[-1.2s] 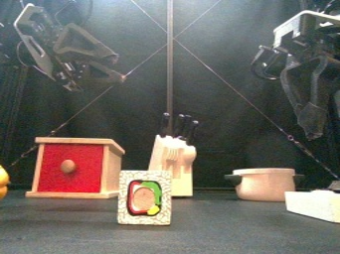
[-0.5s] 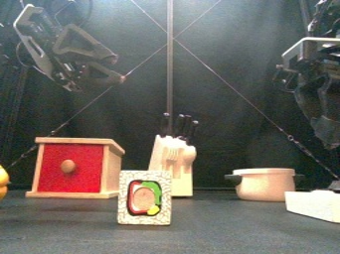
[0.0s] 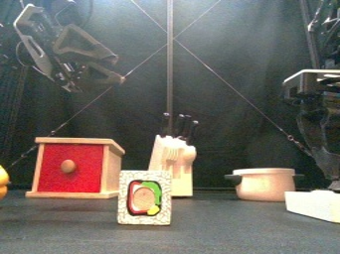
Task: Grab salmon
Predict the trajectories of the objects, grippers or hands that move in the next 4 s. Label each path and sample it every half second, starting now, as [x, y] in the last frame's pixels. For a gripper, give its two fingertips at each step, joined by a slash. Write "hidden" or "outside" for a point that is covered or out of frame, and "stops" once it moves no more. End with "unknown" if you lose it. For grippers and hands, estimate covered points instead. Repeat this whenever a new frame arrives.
robot's right gripper: [326, 163]/outside [315, 177]/outside [322, 188]/outside [330, 191]/outside [323, 176]/outside [325, 168]/outside [331, 183]/outside outside outside

